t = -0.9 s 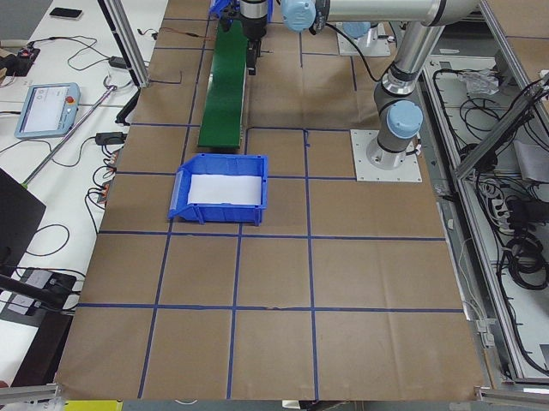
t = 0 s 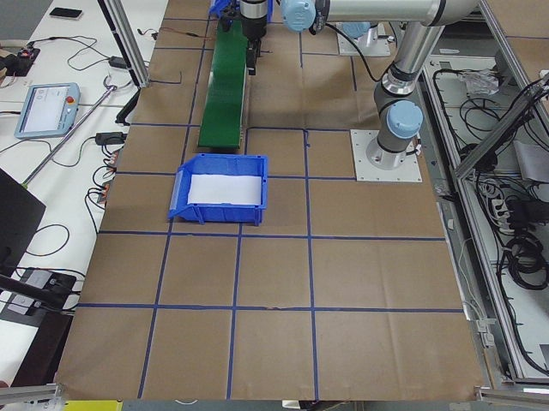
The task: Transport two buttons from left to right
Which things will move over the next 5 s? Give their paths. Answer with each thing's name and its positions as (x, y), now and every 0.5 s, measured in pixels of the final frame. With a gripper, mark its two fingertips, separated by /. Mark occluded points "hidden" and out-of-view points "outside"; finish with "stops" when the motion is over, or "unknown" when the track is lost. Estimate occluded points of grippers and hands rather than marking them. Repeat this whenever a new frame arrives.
robot's right gripper: outside (238, 4)/(240, 1) (235, 4)/outside outside outside outside outside outside outside outside outside

